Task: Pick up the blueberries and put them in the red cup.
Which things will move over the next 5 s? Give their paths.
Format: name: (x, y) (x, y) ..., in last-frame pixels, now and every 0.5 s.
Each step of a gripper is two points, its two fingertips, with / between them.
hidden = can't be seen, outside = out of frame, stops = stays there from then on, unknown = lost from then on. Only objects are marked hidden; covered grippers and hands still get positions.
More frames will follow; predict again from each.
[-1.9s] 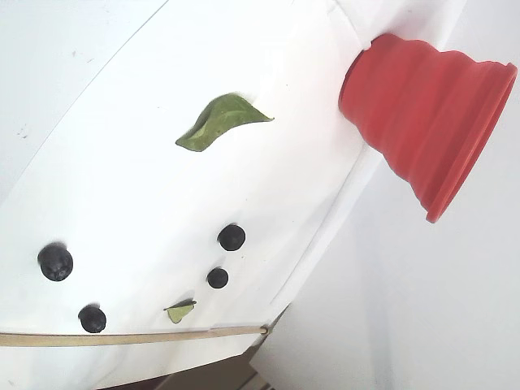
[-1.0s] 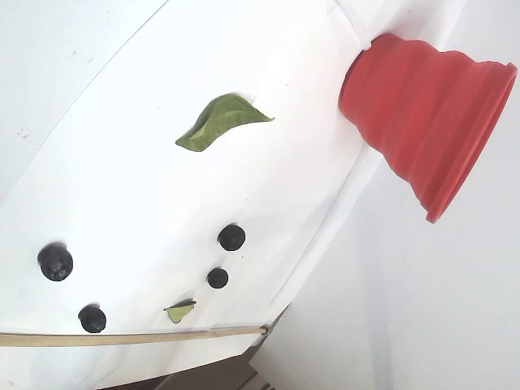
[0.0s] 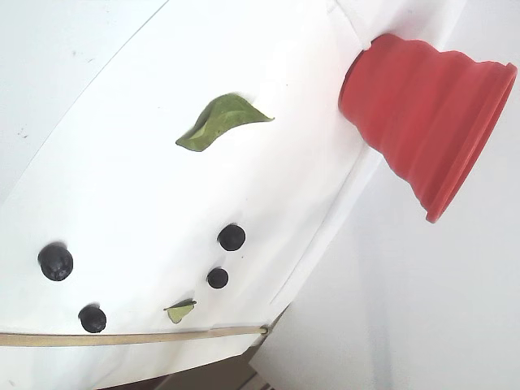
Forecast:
black gripper with pink fingertips: outside outside outside outside outside outside outside outside (94, 384)/(134, 381) (55, 336)/(102, 334) (39, 318)/(91, 317)

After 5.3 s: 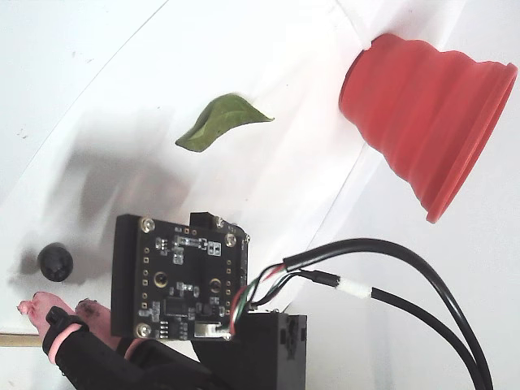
large dark blueberry: (55, 262) (55, 262) (56, 264) (68, 268) (84, 272) (99, 276) (142, 288) (222, 305) (269, 320) (326, 319) (398, 293)
black gripper with pink fingertips: (30, 306)/(84, 306) (19, 279)/(75, 283) (20, 265)/(77, 271) (34, 266)/(90, 271) (52, 270)/(104, 274) (69, 275)/(119, 278) (112, 288)/(159, 290) (197, 305)/(233, 305) (247, 319)/(278, 319) (310, 316)/(332, 321) (389, 286)/(397, 306)

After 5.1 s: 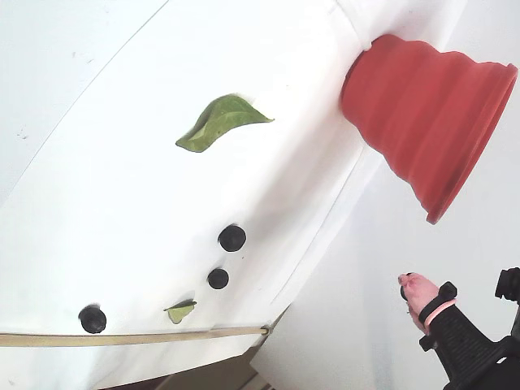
large dark blueberry: (413, 288) (443, 257) (480, 217) hidden hidden hidden hidden hidden hidden hidden hidden
black gripper with pink fingertips: (405, 280)/(410, 303) (436, 246)/(440, 272) (475, 204)/(475, 232) (491, 180)/(488, 209) (472, 212)/(470, 240) (453, 245)/(453, 272) (435, 278)/(435, 303) (379, 300)/(384, 321) (331, 316)/(339, 335) (312, 309)/(319, 332) (293, 303)/(300, 329)

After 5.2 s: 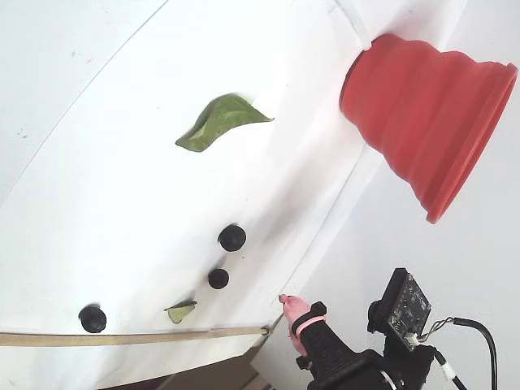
black gripper with pink fingertips: (285, 300)/(292, 327) (267, 275)/(275, 306) (253, 265)/(260, 298) (252, 249)/(256, 284) (248, 228)/(253, 265) (245, 219)/(249, 257) (239, 217)/(243, 254) (228, 223)/(234, 259) (224, 226)/(230, 260) (225, 228)/(231, 260) (227, 231)/(235, 262)

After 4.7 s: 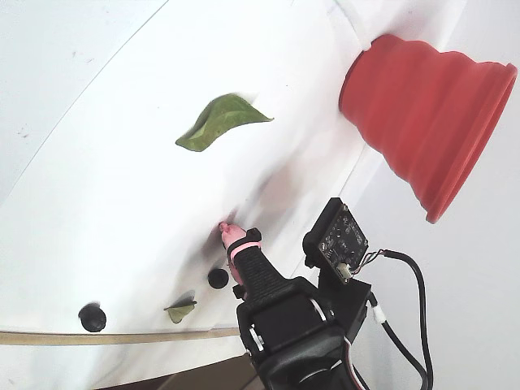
dark blueberry: (235, 240) (241, 247) (252, 260) (269, 266) (311, 259) (357, 248) (404, 233) (437, 223) hidden hidden hidden
black gripper with pink fingertips: (226, 228)/(232, 259) (230, 235)/(238, 266) (241, 248)/(250, 278) (256, 256)/(267, 283) (299, 250)/(309, 277) (345, 240)/(354, 268) (394, 224)/(399, 253) (437, 214)/(438, 244) (456, 215)/(455, 245) (475, 217)/(472, 247) (471, 231)/(468, 260)

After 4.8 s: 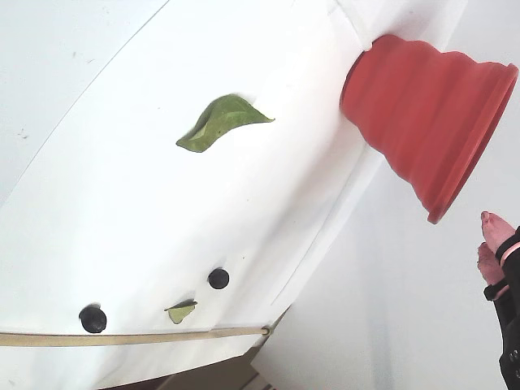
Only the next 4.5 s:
black gripper with pink fingertips: (487, 218)/(483, 248) (447, 251)/(445, 279) (407, 283)/(407, 311) (362, 315)/(366, 339) (297, 345)/(311, 363) (240, 362)/(261, 377) (189, 371)/(214, 384) (149, 369)/(179, 380) (128, 353)/(162, 362) (108, 337)/(145, 346)

